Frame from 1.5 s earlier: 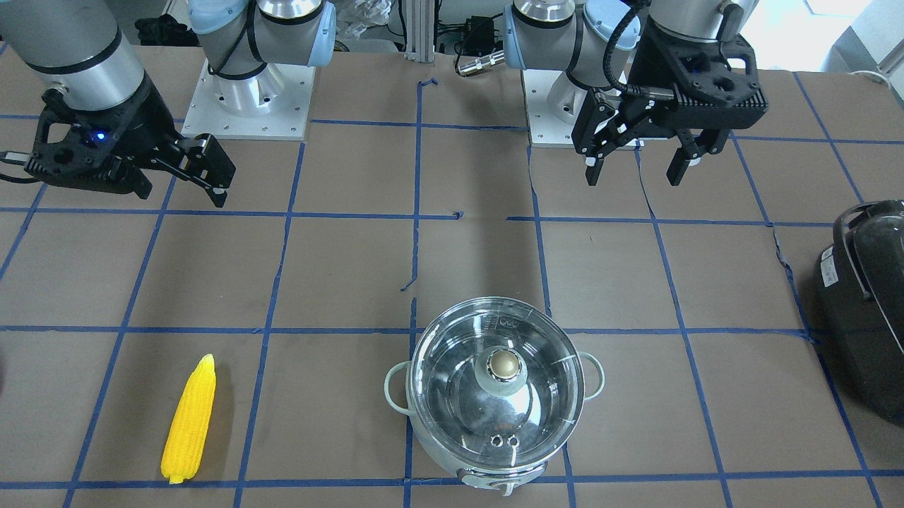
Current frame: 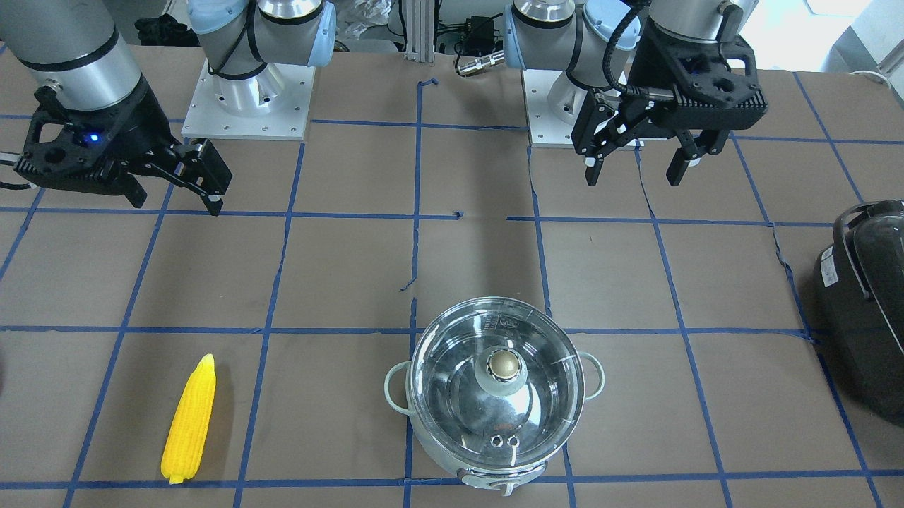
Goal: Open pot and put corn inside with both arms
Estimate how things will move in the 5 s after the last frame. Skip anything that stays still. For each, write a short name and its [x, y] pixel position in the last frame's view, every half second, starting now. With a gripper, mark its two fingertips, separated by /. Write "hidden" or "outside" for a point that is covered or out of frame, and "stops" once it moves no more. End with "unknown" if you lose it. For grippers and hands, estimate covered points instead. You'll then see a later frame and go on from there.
glass pot lid: [497, 378] [497, 378] [497, 378] [497, 378] [497, 378] [497, 378] [497, 378] [496, 378] [521, 374] [608, 359] [702, 343]
robot's left gripper: [667, 184]/[593, 184] [667, 184]/[593, 184] [662, 193]/[589, 197] [623, 248]/[549, 255] [574, 341]/[506, 351] [547, 371]/[482, 380] [538, 374]/[475, 382] [520, 371]/[474, 377] [517, 364]/[483, 369] [602, 348]/[565, 353] [739, 331]/[703, 334]
robot's right gripper: [217, 211]/[146, 203] [220, 211]/[150, 203] [219, 212]/[149, 204] [216, 213]/[145, 205] [215, 215]/[145, 207] [212, 213]/[141, 204] [217, 214]/[147, 206] [220, 211]/[151, 204] [221, 221]/[153, 214] [201, 293]/[135, 284] [197, 373]/[137, 366]

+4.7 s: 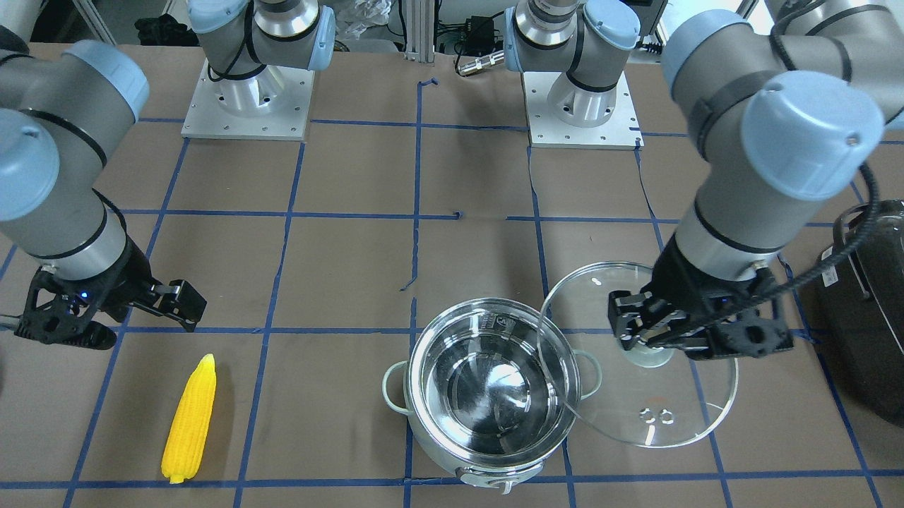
yellow corn cob: [189, 419] [189, 419] [188, 419] [182, 420] [163, 424] [281, 408] [419, 389] [471, 386] [483, 392] stops
glass pot lid: [638, 354] [736, 337] [733, 343] [717, 349] [694, 350] stops
robot's left gripper: [656, 342]/[618, 346] [768, 327]/[734, 329] [765, 335]/[737, 337] [737, 343]/[710, 344] [710, 344]/[684, 344] [715, 345]/[689, 344] [720, 345]/[694, 345] [726, 343]/[691, 344] [750, 342]/[702, 344] [769, 327]/[716, 333] [722, 305]/[662, 316]
robot's right gripper: [193, 322]/[128, 313] [204, 392]/[145, 385] [214, 413]/[159, 406] [203, 424]/[166, 419] [180, 431]/[152, 427] [302, 397]/[272, 393] [447, 369]/[423, 368] [496, 376]/[468, 377] [510, 361]/[445, 364] [396, 324]/[323, 323] [253, 267]/[178, 263]

